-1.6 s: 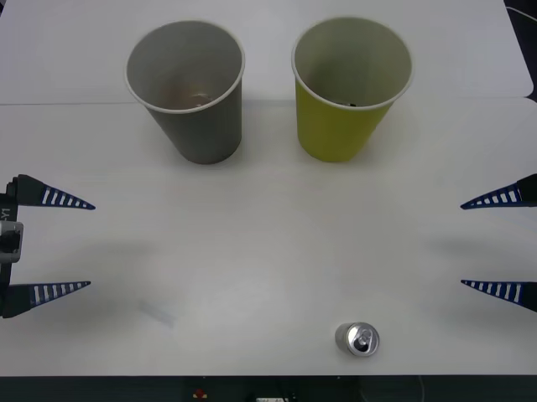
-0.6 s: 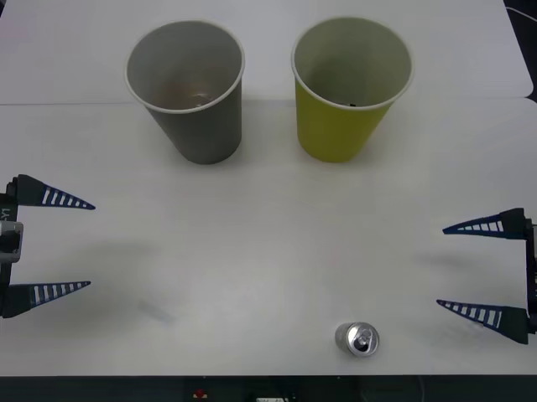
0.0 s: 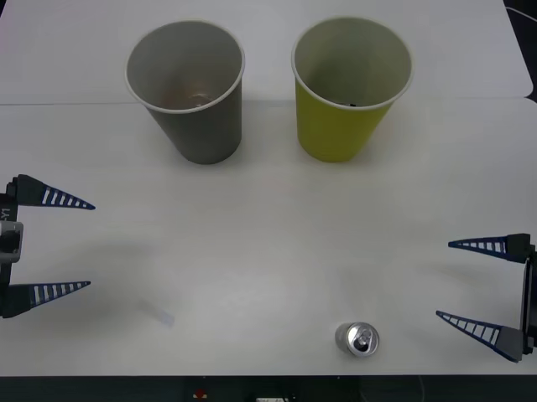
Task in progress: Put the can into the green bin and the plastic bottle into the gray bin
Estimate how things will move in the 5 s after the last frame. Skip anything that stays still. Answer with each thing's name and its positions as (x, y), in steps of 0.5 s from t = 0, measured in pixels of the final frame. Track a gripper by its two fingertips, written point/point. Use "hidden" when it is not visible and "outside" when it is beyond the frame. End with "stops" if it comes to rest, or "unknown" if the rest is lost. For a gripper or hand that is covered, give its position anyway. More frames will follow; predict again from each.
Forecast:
black and silver soda can: (357, 339) (357, 339) (357, 339) (357, 339) (357, 339) (357, 339) (357, 339) (357, 336) (362, 326) (372, 312) (393, 297)
robot's right gripper: (441, 311)/(451, 248) (448, 342)/(458, 279) (440, 365)/(451, 303) (398, 380)/(409, 316) (371, 379)/(384, 317) (346, 371)/(361, 310) (333, 368)/(349, 308) (335, 341)/(339, 325) (340, 325)/(341, 321) (349, 310)/(350, 306) (372, 297)/(374, 292)

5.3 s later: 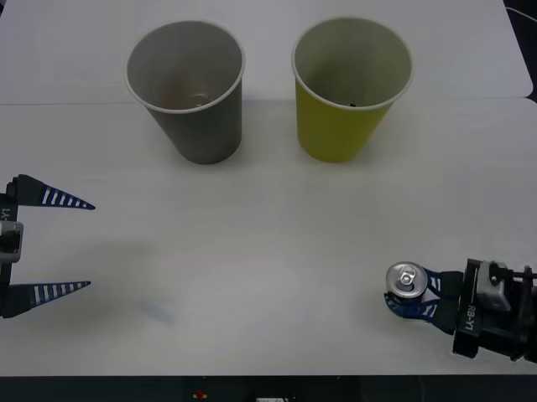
black and silver soda can: (406, 286) (427, 268) (433, 225) (412, 128) (396, 60) (379, 22) (370, 26) (364, 49) (349, 82) (337, 95) (337, 95)
robot's right gripper: (385, 285)/(386, 281) (405, 263)/(407, 259) (412, 216)/(414, 212) (390, 116)/(393, 112) (374, 36)/(377, 33) (363, 12)/(366, 10) (354, 22)/(357, 20) (354, 31)/(358, 28) (337, 45)/(376, 18) (334, 45)/(380, 12) (333, 14)/outside

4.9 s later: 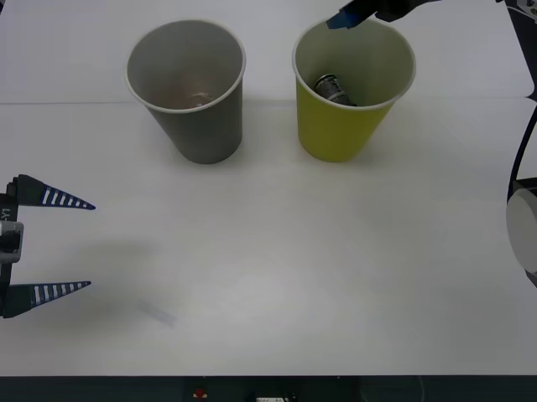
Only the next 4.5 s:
robot's right gripper: (332, 15)/outside (341, 32)/outside (361, 87)/(411, 38) (364, 171)/(405, 120) (372, 214)/(408, 160) (375, 242)/(403, 189) (384, 264)/(411, 211) (424, 272)/(443, 211) (458, 281)/(465, 215) (477, 288)/(479, 216)

